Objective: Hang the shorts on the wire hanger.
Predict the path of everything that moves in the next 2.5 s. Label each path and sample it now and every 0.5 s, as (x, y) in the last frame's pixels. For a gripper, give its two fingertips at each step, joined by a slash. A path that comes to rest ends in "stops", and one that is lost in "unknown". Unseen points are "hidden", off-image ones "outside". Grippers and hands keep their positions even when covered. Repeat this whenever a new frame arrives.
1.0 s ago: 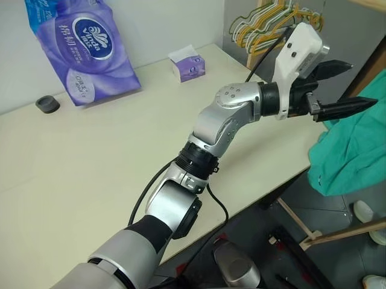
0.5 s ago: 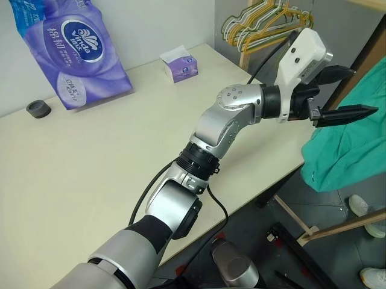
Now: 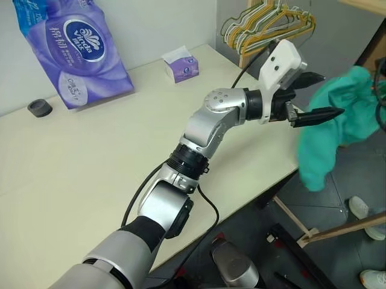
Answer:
teal green shorts: (338, 117) (294, 119) (269, 126) (285, 137) (306, 142) (320, 142)
green wire hanger: hidden (337, 78) (321, 86) (341, 94) (366, 101) (381, 102)
left gripper: (326, 78)/(345, 110) (235, 90)/(259, 111) (164, 118)/(190, 128) (178, 121)/(203, 134) (185, 119)/(209, 133) (188, 118)/(212, 134)
right gripper: outside (307, 88)/(341, 74) (291, 92)/(322, 79) (312, 96)/(340, 90) (343, 106)/(370, 99) (362, 105)/(385, 100)

